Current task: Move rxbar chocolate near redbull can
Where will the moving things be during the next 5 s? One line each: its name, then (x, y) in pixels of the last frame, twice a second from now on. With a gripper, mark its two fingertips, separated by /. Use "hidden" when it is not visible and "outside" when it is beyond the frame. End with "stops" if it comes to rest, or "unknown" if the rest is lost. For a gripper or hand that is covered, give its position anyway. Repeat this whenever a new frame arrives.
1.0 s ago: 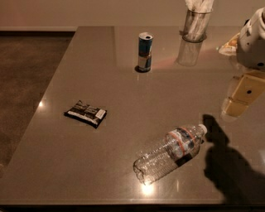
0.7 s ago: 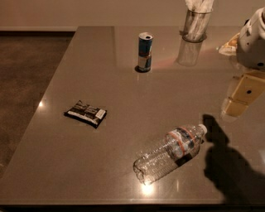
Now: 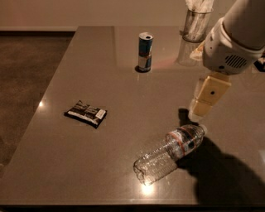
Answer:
dark chocolate rxbar: (86, 114) (86, 114) (86, 114) (86, 114) (86, 114) (86, 114) (86, 114) (87, 112) (88, 111) (116, 93) (142, 78)
robot gripper: (194, 119)/(191, 57) (161, 124)/(165, 65) (128, 133)/(136, 78) (106, 135)/(116, 85) (91, 137)/(102, 89) (84, 137)/(95, 93) (82, 133)/(91, 96) (85, 126)/(91, 100) (88, 119)/(91, 104) (115, 102)/(120, 87) (141, 85)/(147, 72)

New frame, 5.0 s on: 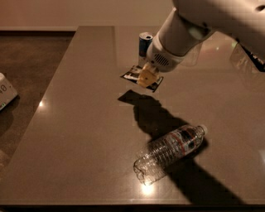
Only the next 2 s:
dark chocolate rxbar: (142, 78) (151, 75) (156, 73) (160, 74) (162, 74)
robot gripper: (141, 85)/(147, 72) (149, 81)/(155, 69) (154, 78)/(159, 68) (157, 80)/(163, 69) (160, 80)/(165, 69)

